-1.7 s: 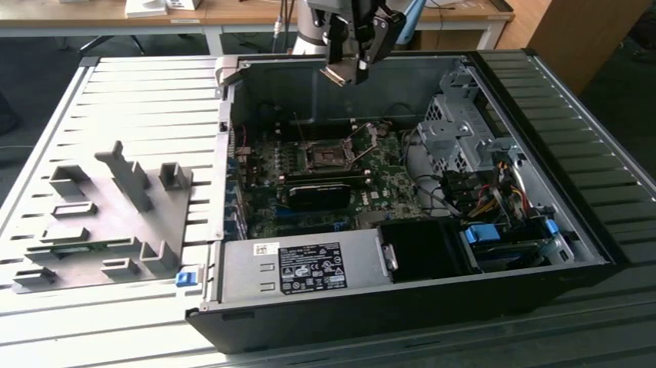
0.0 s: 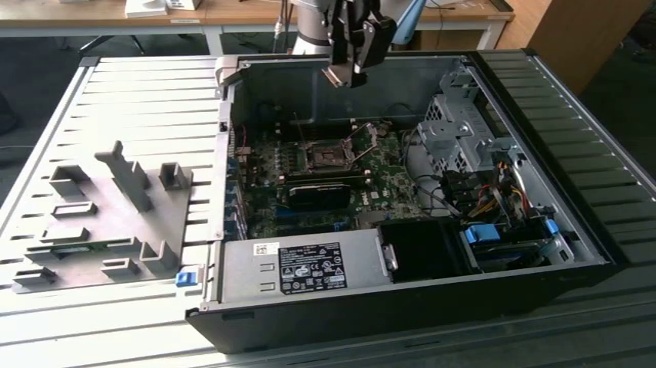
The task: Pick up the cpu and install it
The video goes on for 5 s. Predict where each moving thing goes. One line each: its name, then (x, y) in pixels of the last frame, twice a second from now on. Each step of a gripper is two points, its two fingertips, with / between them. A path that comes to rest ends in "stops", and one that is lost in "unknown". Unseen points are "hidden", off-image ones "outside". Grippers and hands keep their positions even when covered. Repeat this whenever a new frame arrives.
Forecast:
square silver CPU: (341, 75) (341, 76) (340, 78) (339, 81) (338, 83) (338, 86) (337, 89) (336, 92) (335, 95) (334, 98) (333, 102)
gripper: (355, 97)/(340, 78) (354, 99)/(341, 79) (353, 102)/(342, 81) (352, 104)/(343, 84) (349, 108)/(343, 87) (347, 110)/(341, 89) (346, 112)/(340, 92) (345, 112)/(338, 93) (344, 116)/(338, 97) (343, 121)/(337, 101) (341, 123)/(335, 104)

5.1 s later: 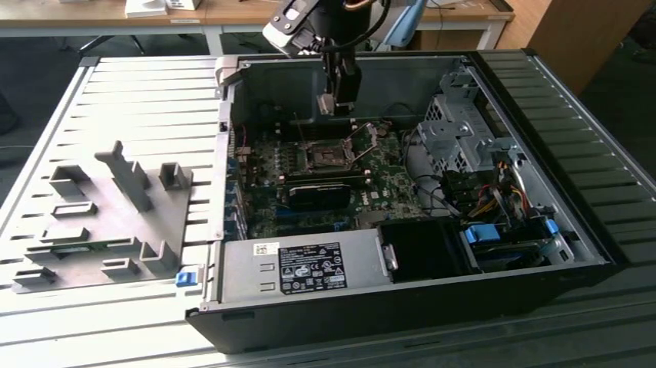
square silver CPU: (333, 102) (332, 106) (332, 110) (332, 114) (332, 118) (331, 121) (331, 124) (331, 125) (331, 126) stops
gripper: (340, 124)/(334, 104) (339, 127)/(333, 108) (339, 131)/(333, 112) (338, 135)/(333, 115) (338, 138)/(332, 119) (338, 141)/(332, 122) (338, 143)/(332, 124) (337, 144)/(332, 125) (337, 145)/(331, 126) stops

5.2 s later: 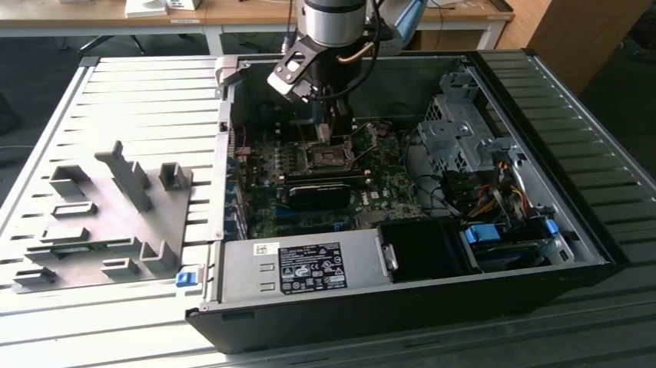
square silver CPU: (330, 131) (330, 134) (330, 138) (330, 140) (330, 143) (330, 145) (330, 147) stops
gripper: (336, 151)/(331, 132) (336, 154)/(331, 135) (335, 157)/(330, 138) (335, 159)/(330, 140) (335, 161)/(330, 143) (335, 163)/(330, 145) (334, 165)/(329, 147) stops

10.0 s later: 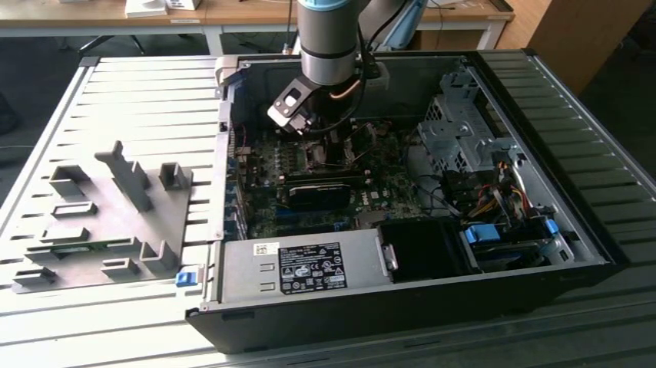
gripper: (331, 171)/(327, 151) (331, 172)/(327, 151) (331, 171)/(327, 150) (331, 170)/(327, 149) (331, 168)/(327, 148) (330, 162)/(327, 151) (328, 156)/(328, 153) (328, 153)/(328, 153) stops

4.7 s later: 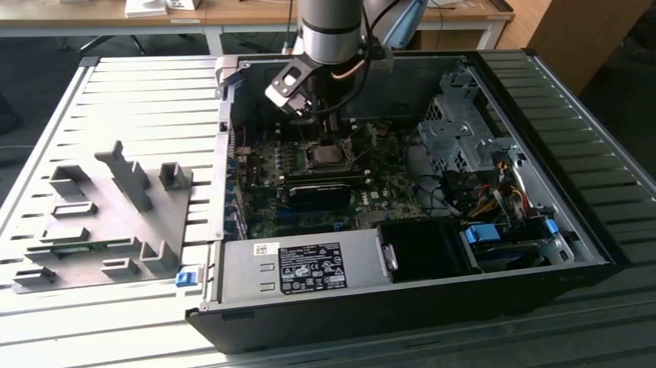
gripper: (327, 151)/(327, 151) (327, 149)/(327, 149) (327, 148)/(327, 147) (327, 143)/(327, 142) (328, 134)/(327, 134) (328, 131)/(328, 130) (329, 134)/(329, 133) (334, 134)/(334, 134) (346, 133)/(346, 133) (348, 129)/(348, 129) (359, 129)/(359, 129)

